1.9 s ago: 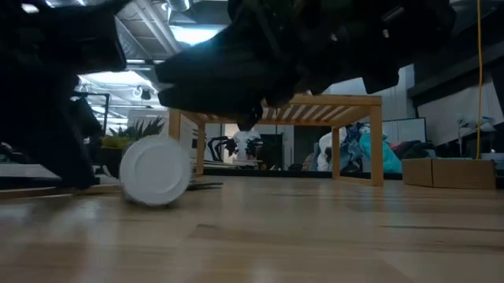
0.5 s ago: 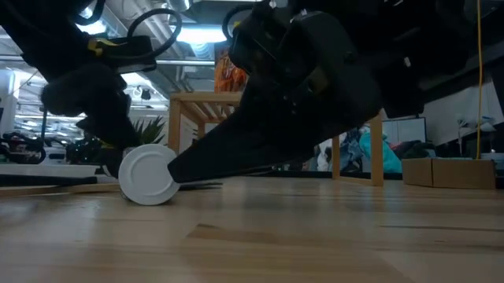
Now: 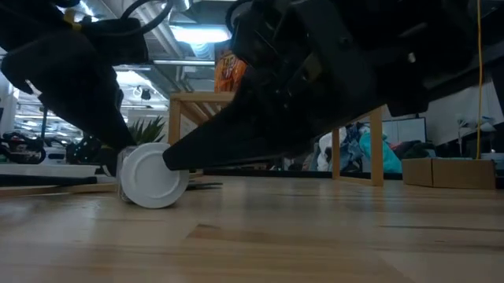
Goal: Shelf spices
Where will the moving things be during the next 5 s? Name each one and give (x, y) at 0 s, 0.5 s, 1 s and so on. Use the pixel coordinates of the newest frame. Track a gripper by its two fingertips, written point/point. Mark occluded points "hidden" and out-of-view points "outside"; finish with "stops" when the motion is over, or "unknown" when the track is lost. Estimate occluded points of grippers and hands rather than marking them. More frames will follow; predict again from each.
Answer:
seasoning jar with white lid: (151, 175) (137, 160) (136, 157) (140, 155) (170, 176) (189, 191) (189, 191) (189, 191) (189, 191) (145, 190) (131, 135)
robot's left gripper: (137, 154)/(137, 154) (131, 170)/(131, 170) (127, 178)/(127, 178) (121, 182)/(121, 182) (117, 179)/(117, 179) (98, 179)/(98, 179) (114, 163)/(114, 163) (135, 197)/(135, 197) (141, 204)/(141, 204) (136, 203)/(136, 203) (133, 205)/(133, 205)
robot's right gripper: (161, 150)/(163, 152) (134, 110)/(134, 110) (133, 107)/(133, 108) (127, 77)/(128, 78) (135, 98)/(136, 98) (212, 46)/(212, 46) (298, 15)/(297, 16) (328, 81)/(326, 83) (324, 156)/(321, 157) (208, 156)/(207, 156) (158, 104)/(158, 105)

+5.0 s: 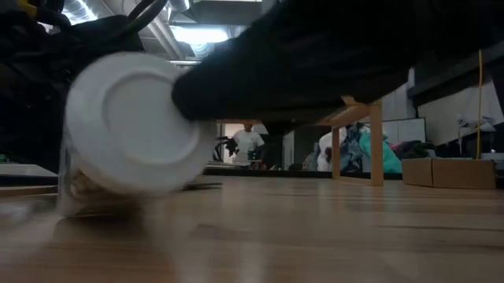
seasoning jar with white lid: (131, 135) (102, 110) (194, 204) (232, 203) (247, 198) (262, 192) (277, 187) (261, 168) (246, 148) (230, 129) (187, 159)
robot's left gripper: (133, 205)/(133, 205) (133, 205)/(133, 205) (128, 202)/(128, 202) (116, 201)/(116, 201) (129, 191)/(129, 191) (179, 234)/(179, 234) (215, 223)/(215, 223) (228, 205)/(228, 205) (222, 178)/(221, 178) (217, 140)/(217, 140) (199, 148)/(199, 148)
robot's right gripper: (158, 104)/(158, 105) (126, 40)/(126, 41) (146, 94)/(146, 95) (178, 63)/(178, 63) (283, 127)/(282, 127) (308, 184)/(307, 184) (244, 188)/(244, 188) (230, 166)/(231, 166) (224, 143)/(225, 143) (219, 117)/(220, 117) (216, 107)/(217, 107)

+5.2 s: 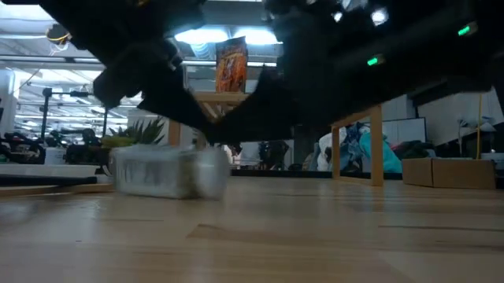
seasoning jar with white lid: (169, 171) (164, 173) (163, 174) (162, 174) (165, 174) (172, 175) (179, 176) (180, 171) (174, 153) (169, 139) (164, 132)
robot's left gripper: (208, 129)/(208, 129) (184, 138)/(184, 138) (142, 142)/(142, 142) (145, 145)/(145, 145) (142, 166)/(142, 166) (153, 169)/(153, 169) (150, 170)/(150, 170) (156, 170)/(156, 170) (155, 173)/(155, 173) (153, 177)/(153, 177) (150, 179)/(150, 179)
robot's right gripper: (204, 126)/(204, 126) (207, 145)/(207, 145) (206, 155)/(207, 155) (201, 149)/(201, 149) (199, 149)/(199, 149) (192, 135)/(193, 136) (202, 159)/(202, 159) (191, 139)/(192, 139) (181, 116)/(181, 116) (173, 82)/(174, 82) (174, 69)/(174, 69)

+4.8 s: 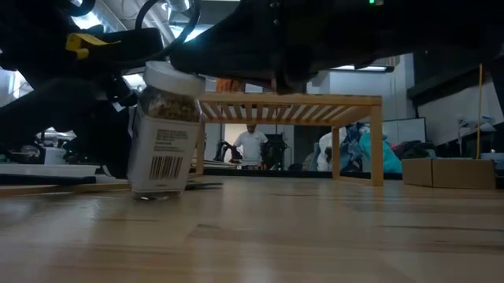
seasoning jar with white lid: (165, 131) (162, 133) (160, 134) (158, 134) (159, 135) (161, 135) (161, 135) (161, 135) (160, 132) (80, 159) (27, 177)
robot's left gripper: (151, 179)/(151, 179) (148, 179)/(148, 179) (146, 178)/(146, 178) (145, 172)/(145, 172) (146, 176)/(146, 176) (144, 180)/(144, 180) (130, 184)/(130, 184) (126, 155)/(126, 155) (126, 154)/(126, 154) (121, 151)/(121, 151) (116, 147)/(116, 147)
robot's right gripper: (173, 68)/(174, 68) (172, 70)/(172, 71) (170, 71)/(170, 71) (169, 73)/(169, 73) (168, 69)/(169, 69) (168, 68)/(168, 68) (167, 64)/(168, 64) (167, 59)/(167, 59) (171, 30)/(171, 30) (196, 65)/(196, 66) (185, 47)/(185, 48)

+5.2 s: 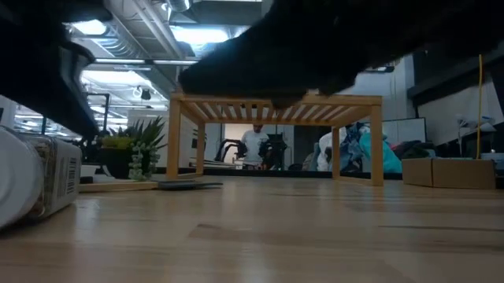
seasoning jar with white lid: (26, 176) (26, 176) (3, 185) (3, 185) (36, 186) (120, 183) (222, 177) (255, 175) (257, 175) (257, 175) (257, 164)
robot's left gripper: (98, 134)/(98, 134) (40, 141)/(40, 141) outside outside outside (138, 211)/(138, 211) (229, 195)/(229, 195) (266, 178)/(266, 178) (261, 126)/(261, 126) (212, 152)/(212, 152) (214, 155)/(214, 155)
robot's right gripper: (177, 73)/(177, 74) (120, 125)/(120, 125) (125, 133)/(125, 133) (129, 139)/(129, 139) (129, 140)/(130, 140) (182, 169)/(182, 168) (253, 162)/(253, 162) (287, 119)/(287, 119) (312, 124)/(312, 124) (310, 141)/(310, 141) (312, 160)/(312, 160)

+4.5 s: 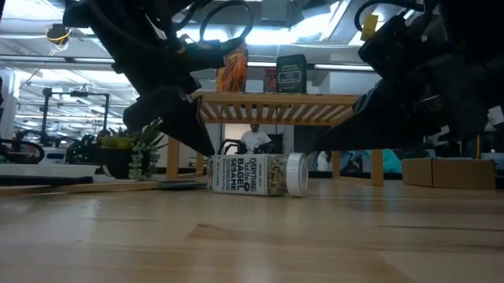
seasoning jar with white lid: (257, 175) (257, 164) (256, 154) (256, 144) (255, 143) (254, 143) (254, 142) (250, 144) stops
robot's left gripper: (212, 152)/(212, 152) (214, 155)/(214, 155) (223, 174)/(223, 174) (220, 180)/(220, 180) (239, 163)/(239, 163) (224, 172)/(224, 172) (218, 171)/(218, 171) (223, 168)/(223, 168) (209, 160)/(209, 160) (175, 143)/(175, 143) (121, 202)/(102, 200)
robot's right gripper: (310, 141)/(310, 141) (312, 160)/(312, 160) (306, 155)/(306, 154) (280, 96)/(280, 96) (271, 89)/(271, 89) (268, 92)/(269, 92) (264, 86)/(265, 86) (255, 67)/(255, 67) (263, 56)/(263, 56) outside outside

